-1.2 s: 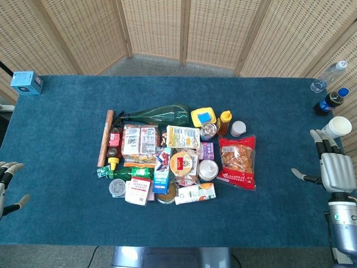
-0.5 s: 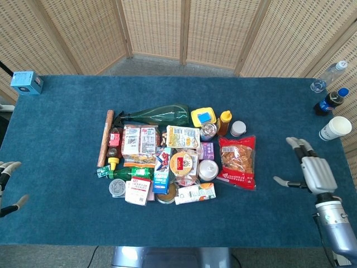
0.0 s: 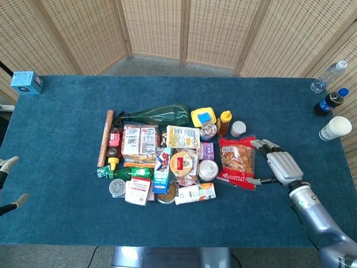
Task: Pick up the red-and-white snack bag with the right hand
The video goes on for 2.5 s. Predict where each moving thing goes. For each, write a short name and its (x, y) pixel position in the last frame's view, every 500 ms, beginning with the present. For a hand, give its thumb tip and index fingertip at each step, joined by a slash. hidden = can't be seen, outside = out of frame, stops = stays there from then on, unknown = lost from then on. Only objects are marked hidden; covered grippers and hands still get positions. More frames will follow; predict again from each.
red-and-white snack bag: (237, 162) (237, 162) (237, 162) (237, 164) (244, 165) (255, 155)
left robot hand: (28, 194)/(18, 157) (26, 196)/(16, 159) (23, 197)/(13, 160) (20, 198)/(8, 161) (20, 198)/(8, 161) (23, 197)/(11, 161)
right robot hand: (247, 179)/(251, 142) (238, 172)/(241, 137) (236, 169)/(239, 137) (238, 168)/(239, 137) (247, 166)/(245, 139) (261, 156)/(260, 131)

